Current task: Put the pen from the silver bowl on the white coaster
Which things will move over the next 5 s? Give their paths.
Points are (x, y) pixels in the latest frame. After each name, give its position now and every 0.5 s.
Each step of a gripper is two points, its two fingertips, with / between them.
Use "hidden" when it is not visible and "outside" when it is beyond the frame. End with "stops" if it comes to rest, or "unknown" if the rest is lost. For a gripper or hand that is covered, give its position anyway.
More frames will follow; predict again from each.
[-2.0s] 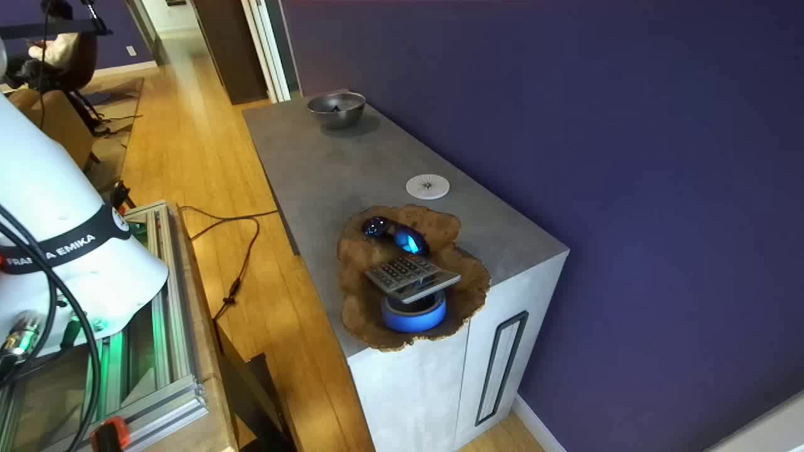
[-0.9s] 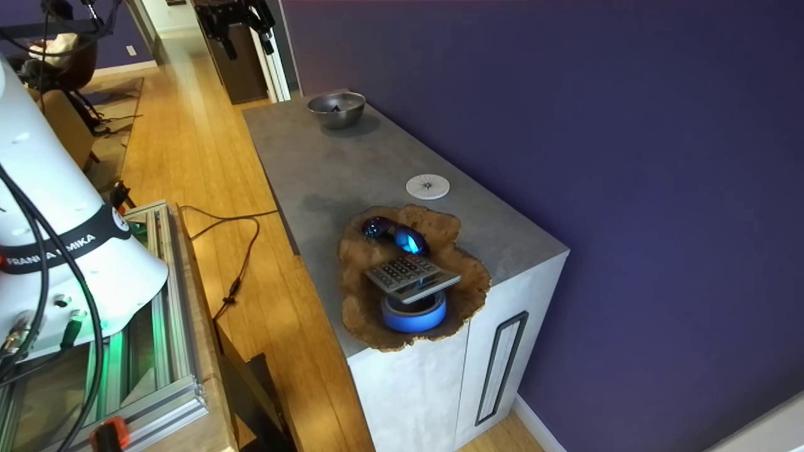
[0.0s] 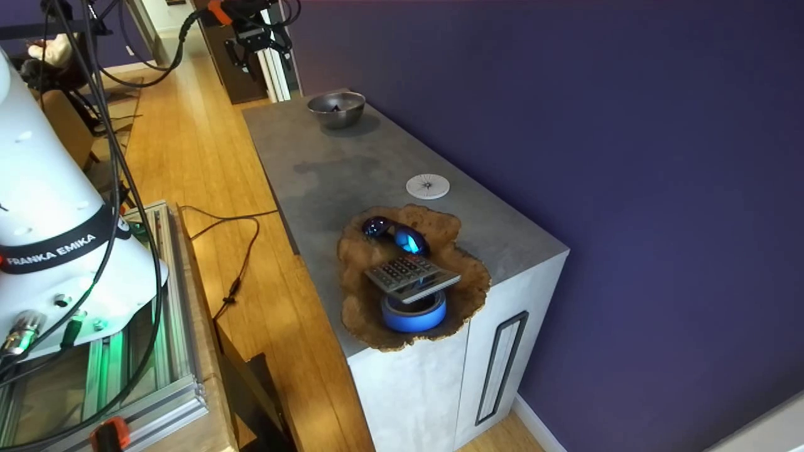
black pen: (335, 110) (335, 110) (335, 110) (335, 110) (335, 110) (335, 107) (332, 88) (329, 70) (333, 54) (333, 54) (325, 68)
gripper: (289, 70)/(258, 80) (297, 78)/(268, 87) (330, 79)/(304, 88) (339, 83)/(312, 92) (345, 93)/(321, 100) (340, 109)/(326, 113) (337, 114)/(331, 116) (334, 85)/(330, 87) (342, 52)/(337, 54) (343, 54)/(337, 55) (330, 72)/(324, 73)

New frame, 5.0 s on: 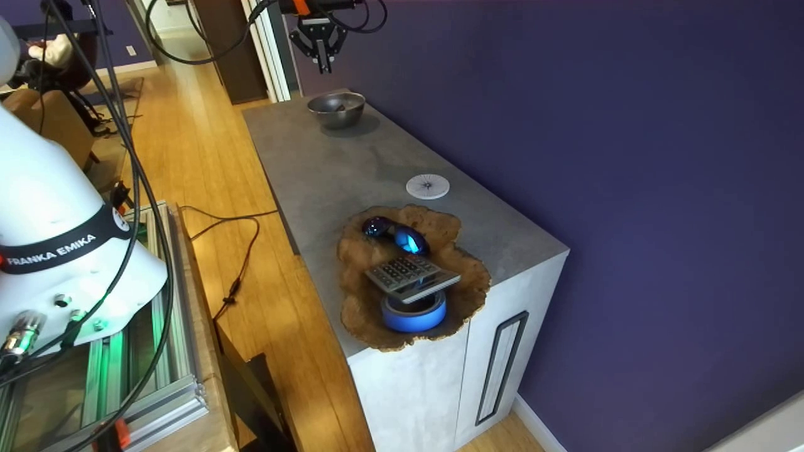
black pen: (325, 68) (331, 72) (379, 85) (396, 127) (404, 135) (412, 142) (421, 151) (428, 166) (428, 176) (427, 185) (427, 185)
gripper: (330, 72)/(324, 73) (333, 75)/(326, 76) (387, 90)/(381, 91) (403, 135)/(395, 135) (423, 139)/(416, 140) (421, 150)/(414, 152) (420, 153)/(414, 155) (435, 170)/(428, 172) (434, 193)/(428, 195) stops

